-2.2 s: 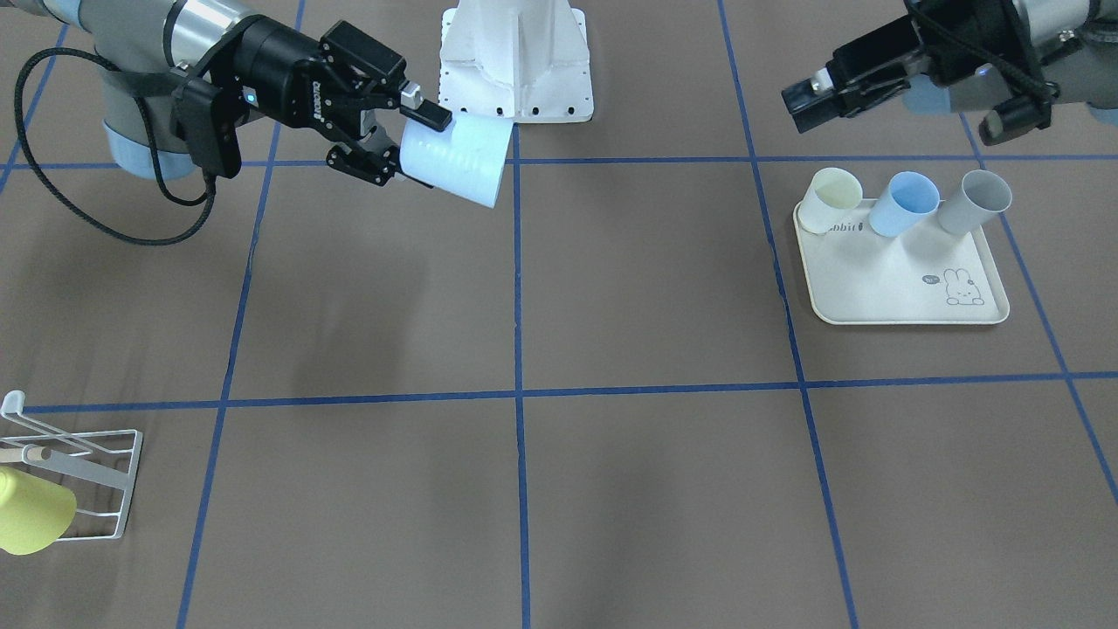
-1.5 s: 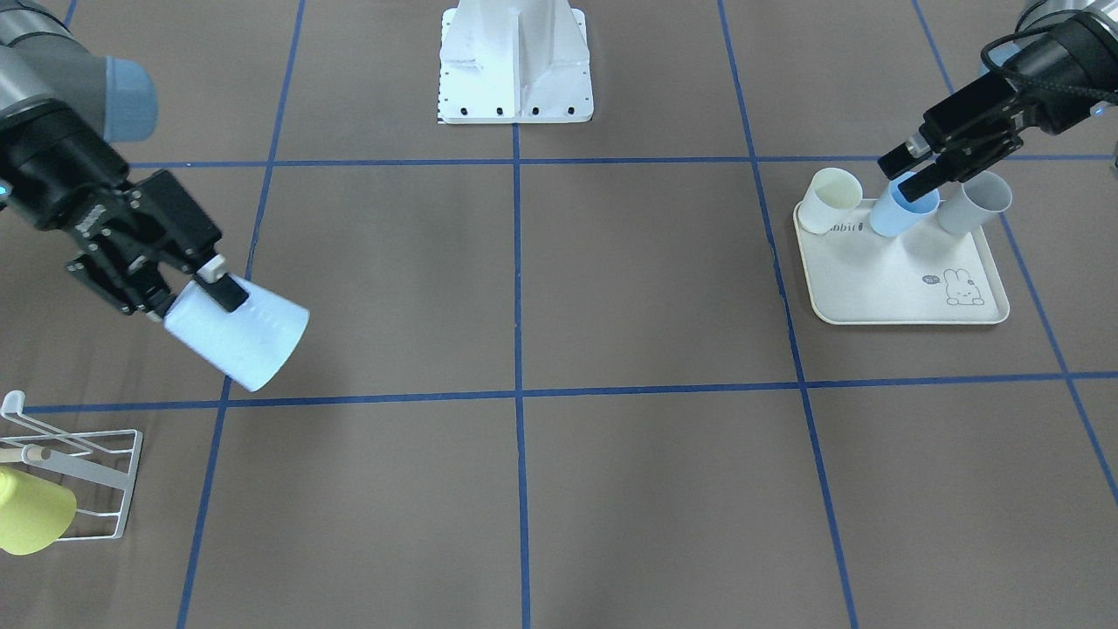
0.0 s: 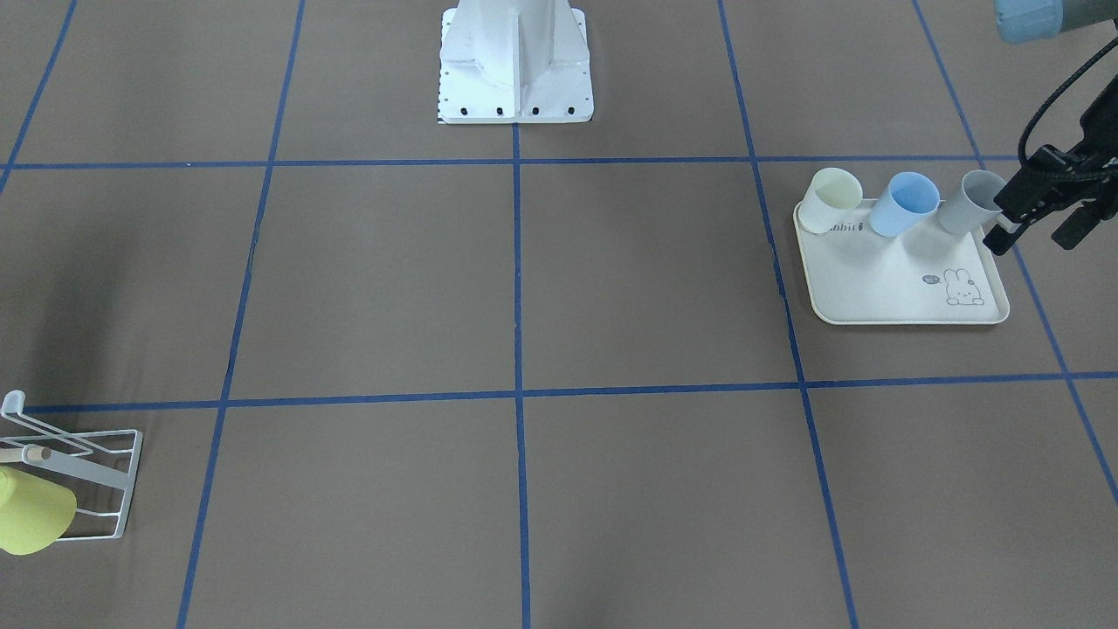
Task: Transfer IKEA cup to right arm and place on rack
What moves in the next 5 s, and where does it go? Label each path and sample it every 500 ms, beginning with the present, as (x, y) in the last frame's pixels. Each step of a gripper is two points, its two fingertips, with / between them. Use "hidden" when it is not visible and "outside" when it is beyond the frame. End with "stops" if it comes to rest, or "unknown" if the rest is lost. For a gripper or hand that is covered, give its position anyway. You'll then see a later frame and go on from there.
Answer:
robot's left gripper: (1057, 247)/(994, 251) (1069, 226)/(1002, 233) (1069, 202)/(1005, 214) (1069, 189)/(1008, 206) (1068, 182)/(1011, 202) (1052, 179)/(997, 201) (1050, 166)/(990, 178) (1058, 158)/(997, 163) (1054, 179)/(996, 180) (1036, 183)/(983, 183) (1023, 187)/(982, 187)
robot's right gripper: outside outside outside outside outside outside outside outside (51, 351)/outside (172, 294)/(104, 297) (216, 279)/(148, 284)

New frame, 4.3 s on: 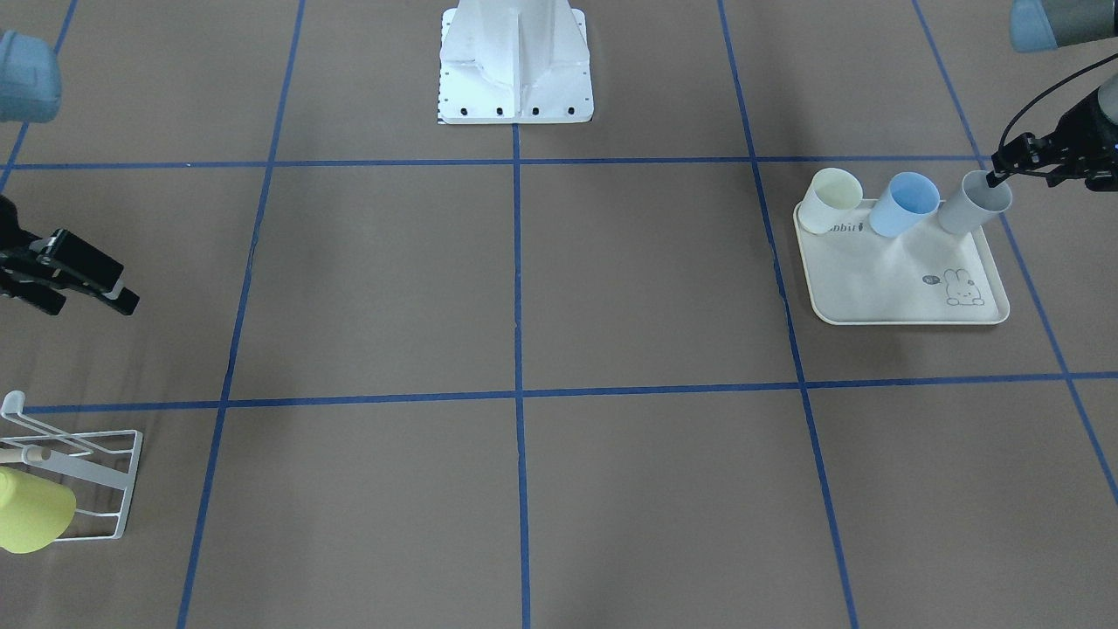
grey cup: (975, 201) (975, 201) (967, 198) (956, 190) (946, 179) (896, 163) (759, 136) (646, 83) (560, 37) (541, 16) (529, 2)
robot's left gripper: (1045, 182)/(990, 182) (1030, 185)/(981, 184) (1000, 190)/(986, 190) (1001, 186)/(1000, 186) (1026, 167)/(1025, 167) (924, 144)/(923, 144) (790, 125)/(789, 125) (641, 81)/(641, 81) (578, 12)/(577, 11) outside outside
robot's right gripper: (133, 308)/(64, 309) (201, 285)/(134, 289) (227, 277)/(160, 282) (265, 269)/(199, 274) (322, 248)/(261, 254) (362, 204)/(314, 218) (388, 140)/(359, 173) (417, 73)/(407, 125) (430, 5)/(432, 75) outside/(464, 26) outside/(488, 1)

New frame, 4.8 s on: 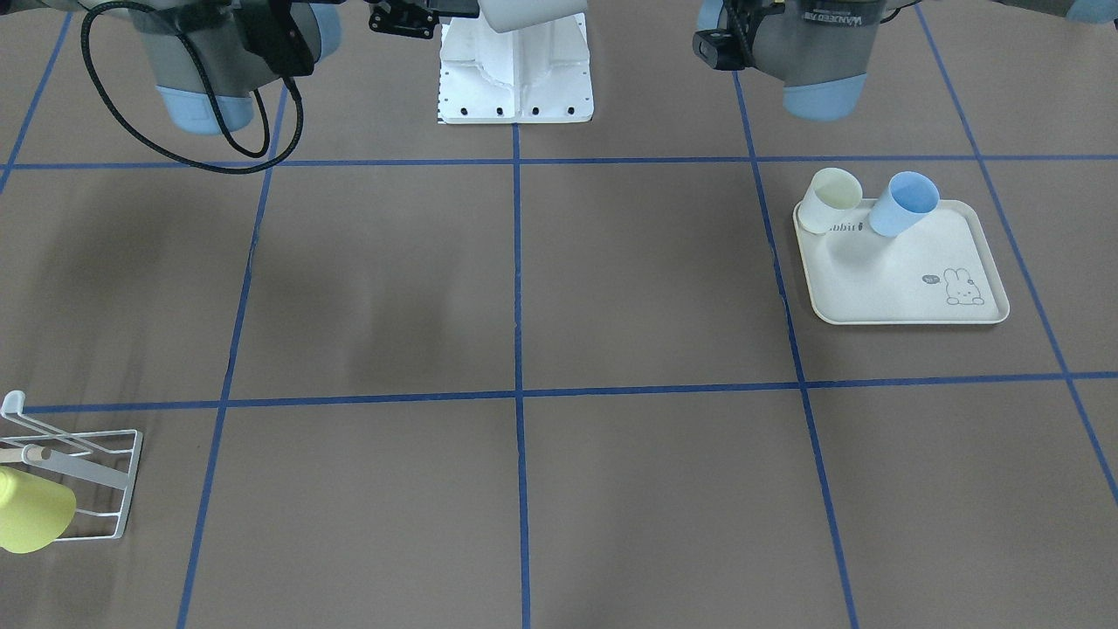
grey cup: (529, 2) hidden hidden hidden hidden (442, 44) (394, 112) (332, 201) (243, 249) (150, 290) (74, 323)
robot's left gripper: outside outside outside outside outside outside (665, 92)/(657, 73) (787, 161)/(766, 138) (879, 201)/(844, 183) (928, 221)/(884, 210) (957, 226)/(906, 217)
robot's right gripper: outside/(482, 5) outside outside outside outside outside/(454, 53) (404, 117)/(393, 164) (338, 187)/(314, 225) (263, 230)/(228, 263) (168, 275)/(120, 303) (89, 311)/(31, 330)

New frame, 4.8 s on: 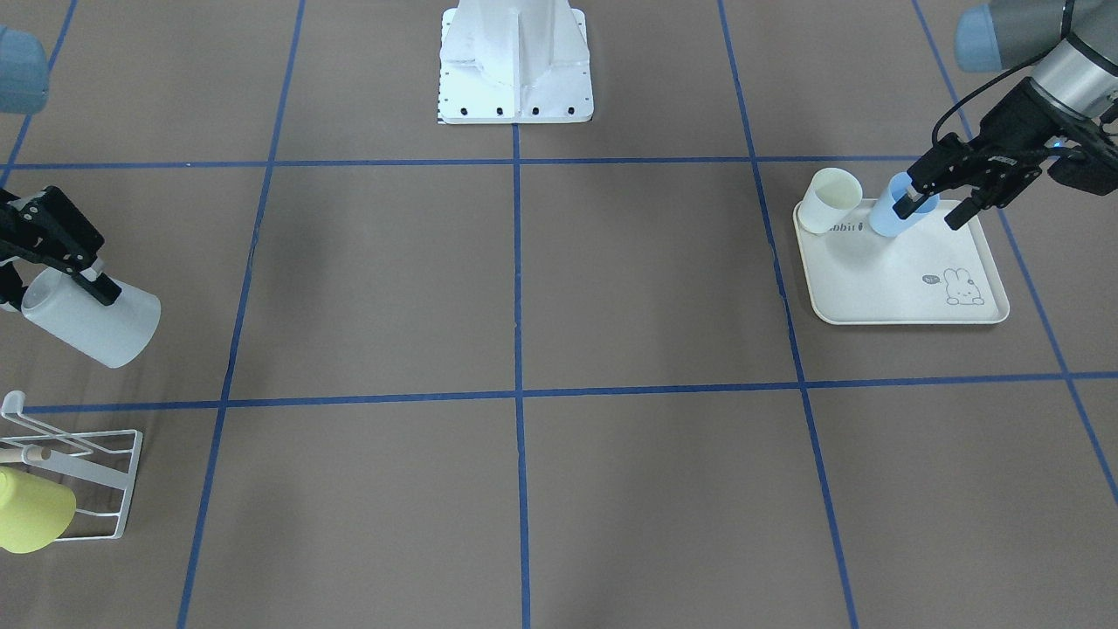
grey cup: (91, 316) (44, 334) (13, 351) (9, 366) (5, 382) (3, 391) (3, 397) (8, 399) (27, 408) (44, 416) (44, 416)
robot's left gripper: (946, 226)/(898, 215) (976, 222)/(918, 215) (984, 217)/(925, 213) (992, 211)/(934, 209) (1003, 207)/(945, 208) (1005, 203)/(948, 205) (1003, 193)/(946, 198) (992, 186)/(936, 196) (974, 184)/(919, 195) (965, 177)/(911, 189) (952, 178)/(898, 189)
robot's right gripper: (115, 301)/(61, 323) (46, 322)/outside (19, 339)/outside (14, 353)/outside (11, 372)/outside (7, 384)/outside (7, 391)/outside (14, 394)/outside (32, 390)/outside (44, 372)/outside (44, 333)/outside

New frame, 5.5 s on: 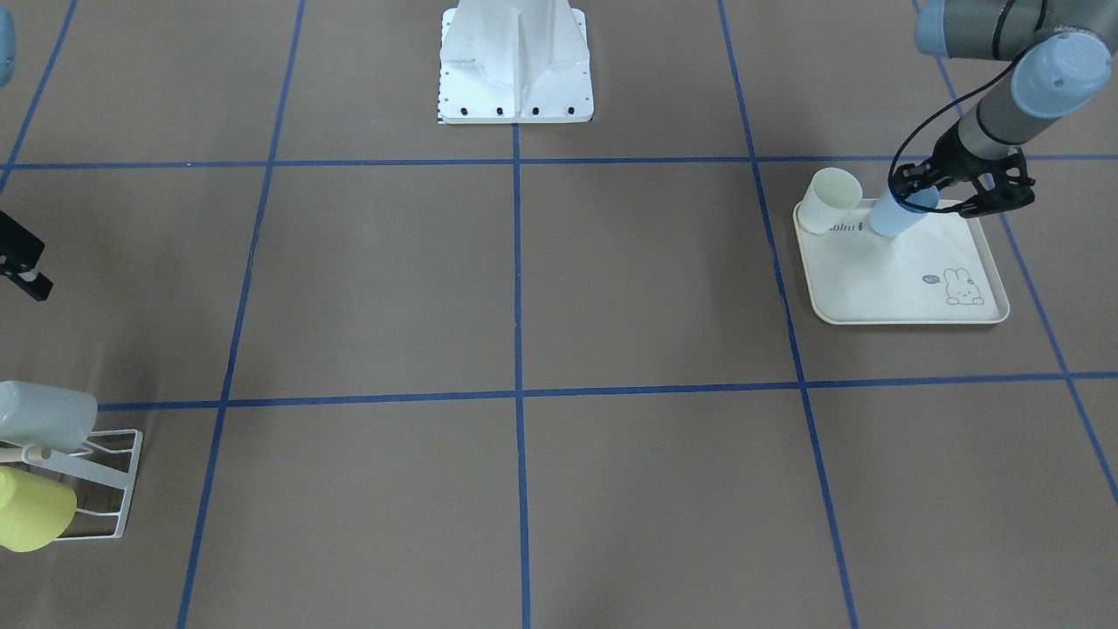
light blue cup: (903, 203) (916, 192) (910, 182) (868, 172) (803, 144) (704, 93) (616, 42) (573, 2) hidden hidden hidden
robot's left gripper: (936, 188)/(893, 197) (911, 184)/(908, 184) (947, 171)/(945, 172) (915, 163)/(913, 163) (819, 151)/(817, 151) (709, 109)/(708, 108) (622, 33)/(621, 32) outside outside outside outside
robot's right gripper: (45, 296)/outside (49, 291)/outside (85, 280)/(0, 290) (176, 237)/(100, 245) (274, 192)/(216, 207) (326, 125)/(287, 160) (354, 54)/(327, 116) outside/(395, 56) outside outside outside

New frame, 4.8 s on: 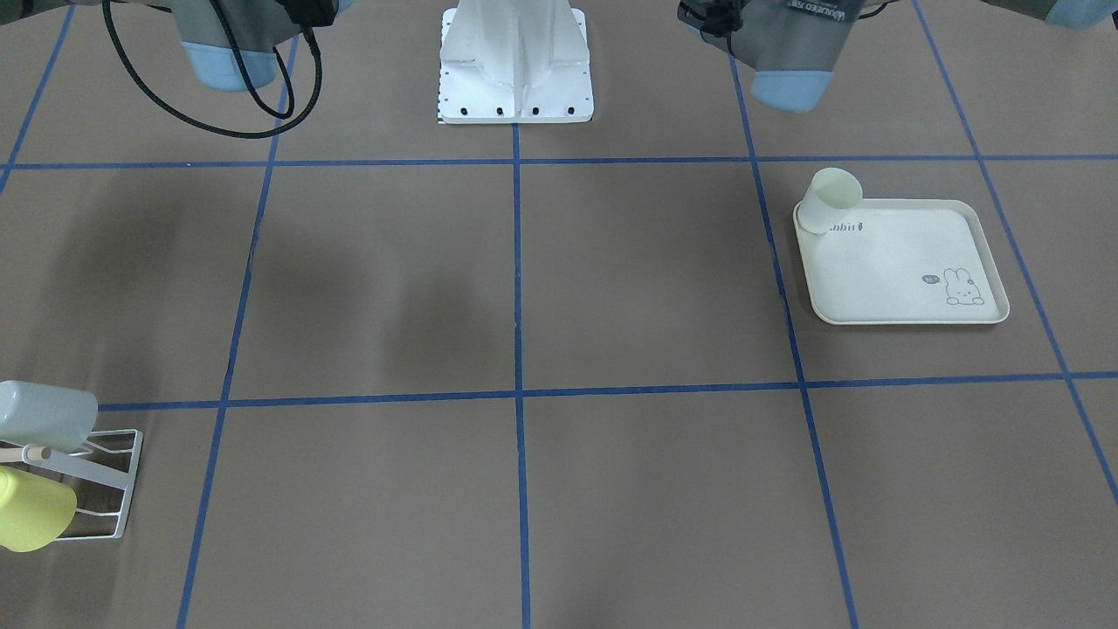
light blue cup: hidden hidden hidden hidden hidden (480, 2) (378, 89) (245, 204) hidden hidden hidden
robot's left gripper: outside outside outside outside outside outside (758, 88)/(743, 65) (803, 122)/(784, 106) (819, 137)/(799, 125) (846, 154)/(824, 141) (896, 180)/(870, 170)
robot's right gripper: outside outside outside outside outside outside/(479, 2) (402, 41)/(395, 105) (255, 171)/(226, 216) (49, 274)/outside outside outside

